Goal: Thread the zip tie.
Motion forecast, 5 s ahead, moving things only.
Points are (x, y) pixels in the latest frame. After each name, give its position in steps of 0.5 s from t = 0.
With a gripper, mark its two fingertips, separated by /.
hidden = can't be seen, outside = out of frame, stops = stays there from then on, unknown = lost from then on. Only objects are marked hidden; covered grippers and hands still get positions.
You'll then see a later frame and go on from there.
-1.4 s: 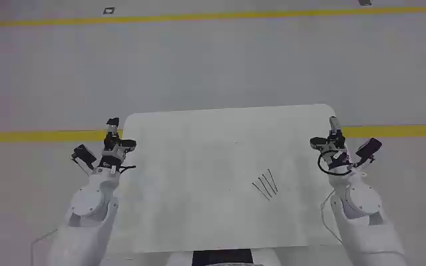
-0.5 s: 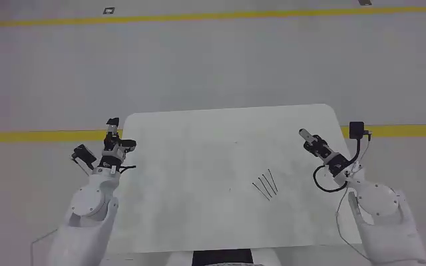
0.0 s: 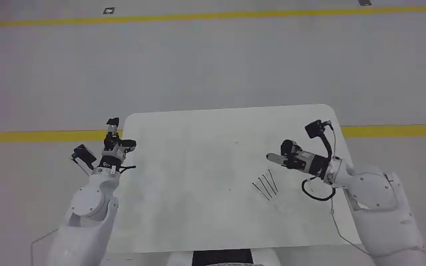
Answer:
robot's right gripper: (267, 157)/(282, 146) (257, 177)/(273, 159) (257, 177)/(273, 159) (255, 202)/(270, 177) (256, 210)/(270, 184) (259, 209)/(275, 184) (258, 208)/(275, 183) (257, 205)/(274, 181) (257, 202)/(275, 179) (258, 198)/(268, 184) (262, 194)/(265, 189)

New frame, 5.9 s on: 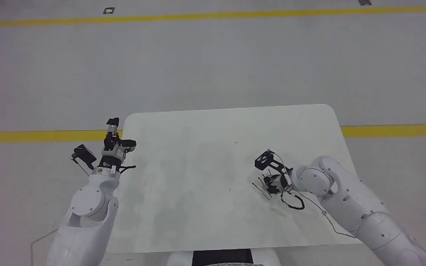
black zip tie: (265, 187) (265, 186) (264, 186) (263, 186) (264, 185) (263, 184) (261, 185) (255, 184) (249, 180) (248, 170) (246, 160)
robot's right gripper: (262, 189)/(266, 185) (262, 187)/(264, 185) (261, 187)/(263, 185) (261, 186)/(262, 186) (262, 185)/(263, 185) (262, 184)/(262, 183) (258, 185)/(259, 184) (257, 182)/(257, 181) (246, 181)/(246, 181) (238, 176)/(238, 176) (240, 170)/(240, 169)

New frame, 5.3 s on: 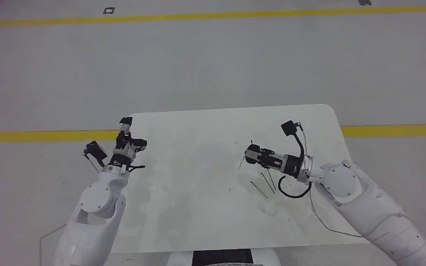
black zip tie: (246, 154) (252, 146) (252, 145) (253, 142) (252, 141) (251, 140) (249, 141) (245, 142) (242, 141) (237, 141) (237, 142)
robot's left gripper: (141, 141)/(127, 118) (164, 137)/(155, 113) (164, 137)/(155, 113) (172, 133)/(171, 115) (189, 134)/(199, 128) (195, 129)/(220, 140) (206, 133)/(236, 160) (215, 135)/(245, 167) stops
robot's right gripper: (244, 153)/(244, 153) (250, 144)/(251, 144) (250, 144)/(251, 144) (252, 141)/(252, 141) (252, 137)/(252, 137) (250, 139)/(250, 139) (250, 138)/(250, 138) (243, 140)/(243, 140) (242, 138)/(242, 138) (237, 138)/(237, 138) (237, 139)/(237, 139)

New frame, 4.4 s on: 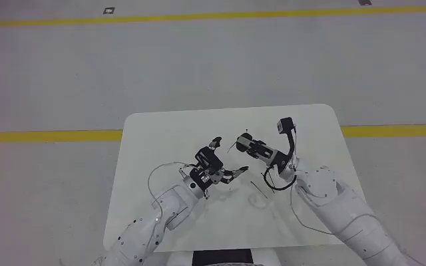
black zip tie: (237, 141) (236, 142) (237, 142) (236, 142) (235, 141) (235, 147) (229, 148) (230, 152) (232, 156) (236, 158) (238, 159)
robot's left gripper: (217, 135)/(249, 167) (216, 134)/(248, 166) (222, 136)/(243, 156) (233, 145)/(233, 145) (232, 143)/(232, 144) (232, 150)/(232, 151) (226, 152)/(226, 152) (225, 153)/(225, 153) (229, 159)/(229, 159) (229, 160)/(229, 160) (234, 164)/(234, 164)
robot's right gripper: (237, 138)/(237, 138) (236, 139)/(236, 139) (236, 140)/(236, 140) (236, 139)/(236, 140) (238, 137)/(239, 139) (248, 144)/(253, 145) (253, 143)/(258, 144) (250, 146)/(256, 147) (264, 155)/(255, 161) (267, 156)/(252, 165) (277, 150)/(250, 165)

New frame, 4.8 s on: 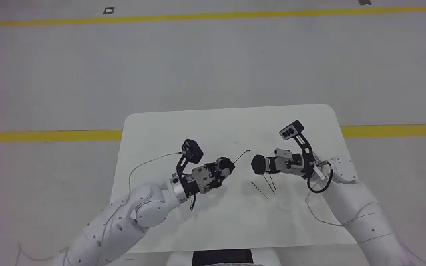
robot's left gripper: (234, 163)/(234, 163) (235, 165)/(235, 165) (235, 165)/(235, 165) (235, 165)/(235, 165) (236, 167)/(236, 167) (237, 169)/(237, 170) (237, 169)/(237, 170) (237, 169)/(237, 170) (237, 169)/(237, 170) (237, 169)/(237, 170) (233, 163)/(240, 172)
robot's right gripper: (279, 151)/(252, 165) (267, 152)/(249, 163) (261, 154)/(251, 161) (256, 154)/(251, 159) (258, 154)/(252, 159) (255, 156)/(252, 159) stops

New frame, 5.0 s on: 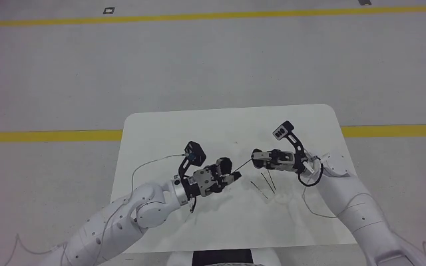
black zip tie: (243, 165) (243, 165) (243, 164) (241, 163) (241, 161) (241, 159) (240, 158) (240, 159) (236, 161) stops
robot's left gripper: (233, 163)/(240, 172) (221, 157)/(241, 178) (223, 159)/(239, 173) (232, 161)/(231, 154) (233, 161)/(227, 148) (235, 162)/(224, 147) (238, 162)/(223, 145) (239, 159)/(233, 148) (239, 159)/(236, 149) (240, 157)/(240, 150) (242, 157)/(242, 154)
robot's right gripper: (252, 156)/(252, 156) (252, 156)/(252, 156) (252, 155)/(251, 156) (251, 154)/(251, 154) (252, 153)/(251, 153) (251, 152)/(250, 153) (249, 151)/(249, 151) (249, 153)/(249, 153) (244, 157)/(244, 157) stops

